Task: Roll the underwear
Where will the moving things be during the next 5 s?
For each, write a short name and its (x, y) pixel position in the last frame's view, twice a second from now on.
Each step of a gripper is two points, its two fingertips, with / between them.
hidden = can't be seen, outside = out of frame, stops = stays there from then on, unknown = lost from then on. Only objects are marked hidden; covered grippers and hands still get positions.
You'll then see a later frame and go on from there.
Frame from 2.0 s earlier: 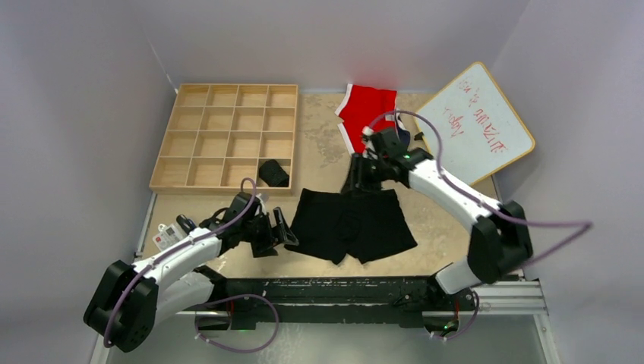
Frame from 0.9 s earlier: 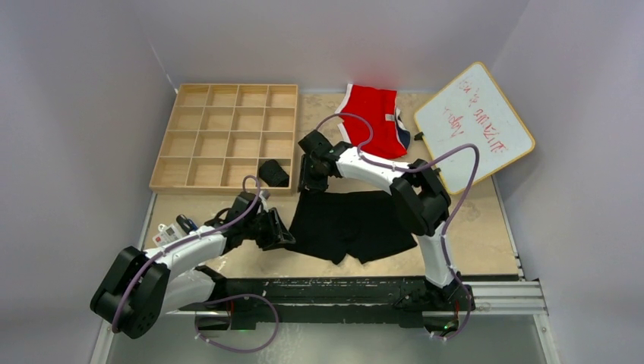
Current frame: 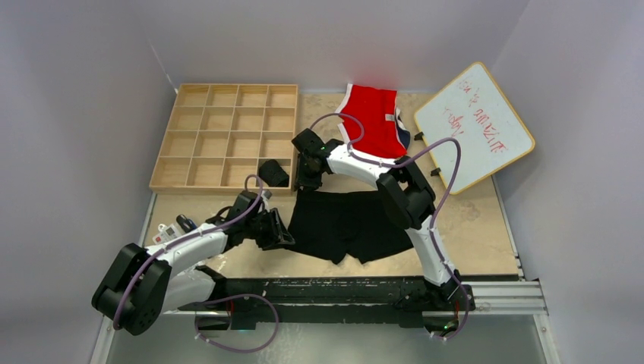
black underwear: (350, 224) (349, 224) (347, 225) (342, 221) (356, 218) (364, 221) (369, 223) (371, 223) stops
robot's left gripper: (286, 244)/(293, 241) (286, 245)/(290, 243) (286, 245)/(287, 244) (282, 228)/(284, 228) (322, 217)/(323, 216) (371, 225)/(373, 225) (385, 232)/(387, 232) (392, 238)/(394, 238) (383, 235)/(398, 235) (324, 237)/(344, 234) (337, 235)/(351, 234)
robot's right gripper: (296, 189)/(303, 191) (298, 192)/(300, 192) (297, 193)/(297, 193) (300, 178)/(300, 178) (335, 165)/(335, 165) (373, 172)/(373, 172) (390, 185)/(390, 185) (395, 185)/(396, 185) (398, 178)/(408, 182) (396, 218)/(409, 224) (396, 224)/(407, 230)

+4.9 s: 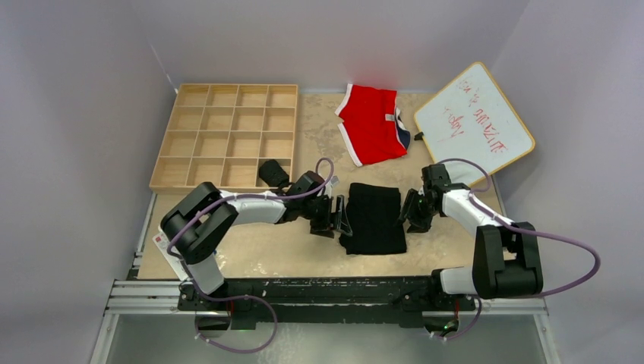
black underwear: (373, 219) (373, 220) (356, 233) (354, 235) (348, 234) stops
robot's left gripper: (336, 235)/(352, 233) (342, 241)/(343, 241) (322, 252)/(324, 252) (318, 252)/(319, 252) (311, 255)/(313, 255) (299, 241)/(317, 240) (308, 244)/(317, 243) (305, 257)/(307, 257) (310, 247)/(318, 245) (311, 262)/(312, 261) (313, 247)/(316, 247)
robot's right gripper: (396, 224)/(407, 230) (393, 225)/(403, 230) (366, 201)/(373, 203) (337, 200)/(339, 200) (339, 197)/(340, 197) (341, 187)/(346, 187) (344, 232)/(346, 232) (353, 246)/(354, 246) (348, 238)/(349, 239) (357, 253)/(358, 254) (356, 233)/(359, 234)

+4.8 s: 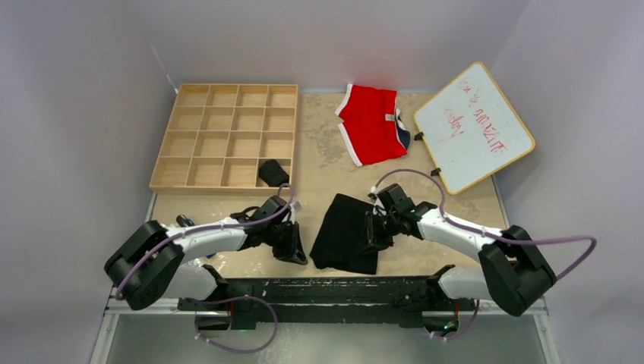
black underwear: (346, 235) (347, 235) (348, 234) (345, 229) (343, 230) (343, 224) stops
robot's left gripper: (305, 261)/(307, 261) (339, 232)/(341, 232) (326, 256)/(327, 256) (325, 239)/(334, 240) (340, 194)/(345, 194) (337, 193)/(342, 194) (332, 183)/(343, 185) (321, 234)/(329, 234) (317, 237)/(327, 237) (331, 217)/(344, 220) (344, 232)/(358, 238)
robot's right gripper: (357, 250)/(360, 250) (374, 211)/(377, 211) (372, 207)/(376, 207) (365, 193)/(373, 193) (363, 235)/(367, 236) (364, 237)/(370, 238) (350, 198)/(356, 199) (329, 188)/(333, 189) (327, 183)/(334, 184) (370, 191)/(383, 196) (372, 197)/(381, 201)

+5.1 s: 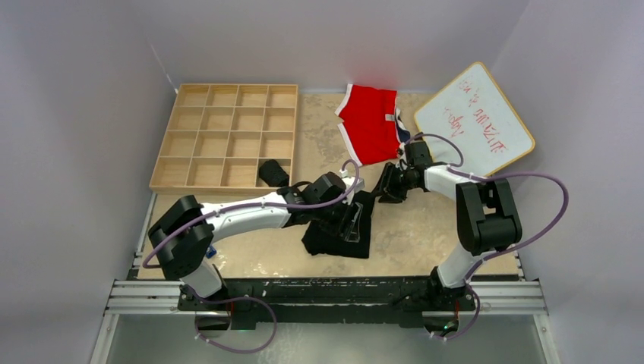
robot's left gripper: (344, 232)/(358, 239) (344, 231)/(359, 239) (340, 228)/(355, 236) (336, 227)/(352, 234) (357, 233)/(373, 243) (362, 244)/(375, 253) (366, 249)/(376, 256) (367, 250)/(374, 257) (371, 252)/(372, 253) (368, 245)/(370, 246) (357, 248)/(359, 249)
robot's right gripper: (371, 196)/(379, 200) (367, 195)/(370, 196) (360, 192)/(365, 194) (363, 190)/(363, 191) (369, 196)/(369, 196) (368, 197)/(368, 197) (367, 197)/(367, 197) (366, 197)/(366, 197) (366, 196)/(366, 196) (375, 200)/(375, 200) (381, 199)/(381, 199)

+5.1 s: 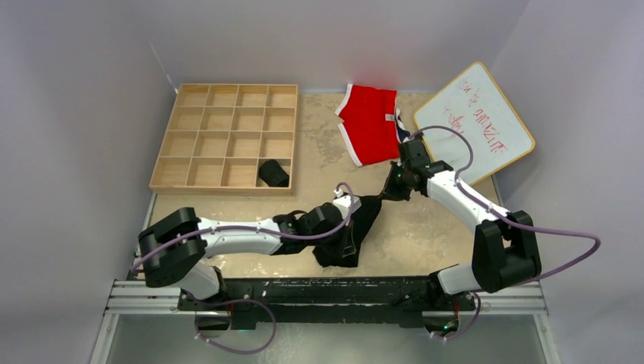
black underwear: (348, 232) (341, 229) (337, 227) (336, 229) (335, 232) (333, 234) (329, 237) (328, 236) (328, 235) (330, 232) (332, 229)
robot's left gripper: (354, 250)/(356, 250) (341, 246)/(342, 246) (326, 243)/(327, 243) (323, 249)/(325, 249) (329, 254)/(331, 254) (323, 258)/(325, 258) (307, 256)/(320, 254) (315, 244)/(326, 244) (317, 251)/(325, 252) (325, 245)/(335, 248) (321, 274)/(327, 276)
robot's right gripper: (381, 196)/(381, 196) (365, 185)/(365, 185) (345, 184)/(345, 184) (341, 187)/(341, 187) (341, 190)/(341, 190) (334, 196)/(336, 196) (325, 190)/(339, 189) (333, 202)/(336, 202) (329, 202)/(333, 202) (331, 185)/(339, 185) (341, 207)/(346, 207)

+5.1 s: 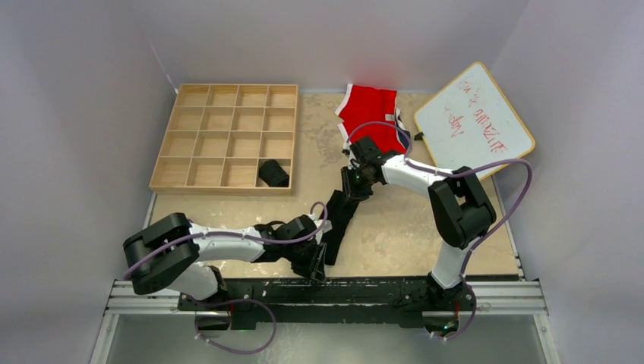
robot's left gripper: (319, 279)/(325, 280) (324, 254)/(337, 259) (330, 253)/(342, 261) (336, 253)/(340, 257) (324, 260)/(326, 261) (325, 251)/(336, 260) (309, 225)/(322, 229) (306, 231)/(314, 232) (296, 224)/(310, 226) (290, 216)/(311, 218) (250, 209)/(276, 198)
robot's right gripper: (343, 203)/(349, 202) (345, 203)/(351, 203) (347, 202)/(354, 201) (348, 201)/(354, 201) (350, 200)/(356, 200) (347, 198)/(355, 198) (339, 184)/(345, 184) (343, 190)/(347, 190) (366, 197)/(372, 198) (362, 202)/(375, 202) (312, 251)/(327, 244)

